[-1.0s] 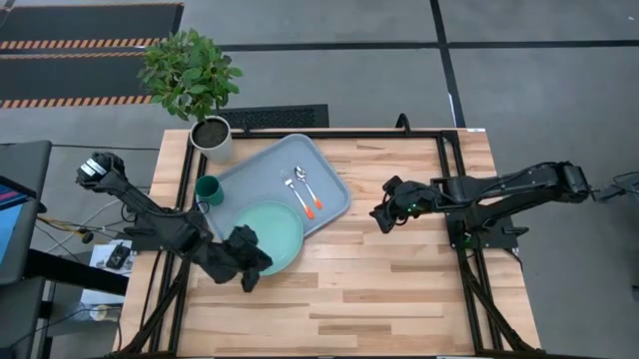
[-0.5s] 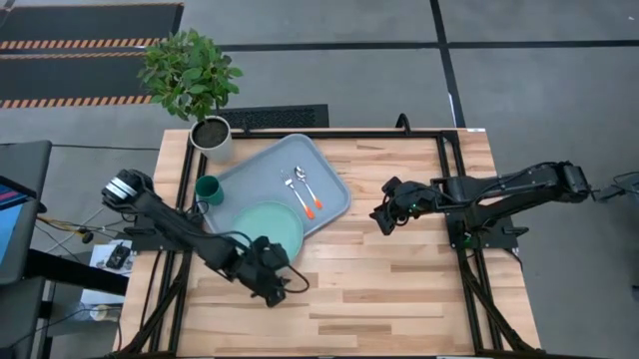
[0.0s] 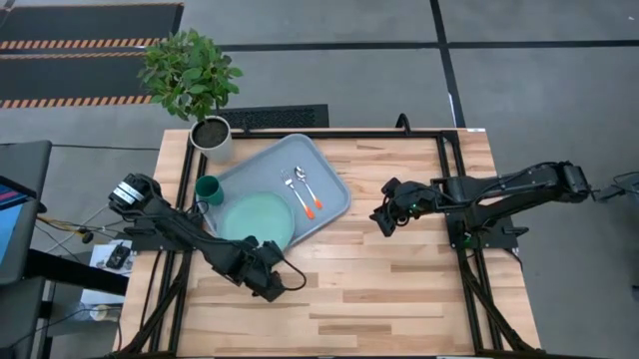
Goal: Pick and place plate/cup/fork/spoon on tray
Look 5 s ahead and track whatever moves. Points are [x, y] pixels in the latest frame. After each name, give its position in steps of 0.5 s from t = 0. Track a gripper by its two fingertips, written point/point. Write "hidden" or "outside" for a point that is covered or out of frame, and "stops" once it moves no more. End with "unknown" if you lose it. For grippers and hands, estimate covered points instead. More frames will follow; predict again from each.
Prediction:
robot's left gripper: [272, 263]/[278, 274] [283, 270]/[288, 279] [273, 225]/[276, 236] [258, 222]/[256, 231] [228, 203]/[222, 211] [236, 213]/[231, 221] [237, 221]/[231, 230] [244, 222]/[240, 230] stops
robot's right gripper: [369, 217]/[374, 212] [366, 215]/[369, 209] [387, 186]/[388, 176] [408, 177]/[408, 168] [432, 167]/[431, 160] [410, 184]/[410, 177] [406, 183]/[406, 176] [400, 190]/[402, 183] stops

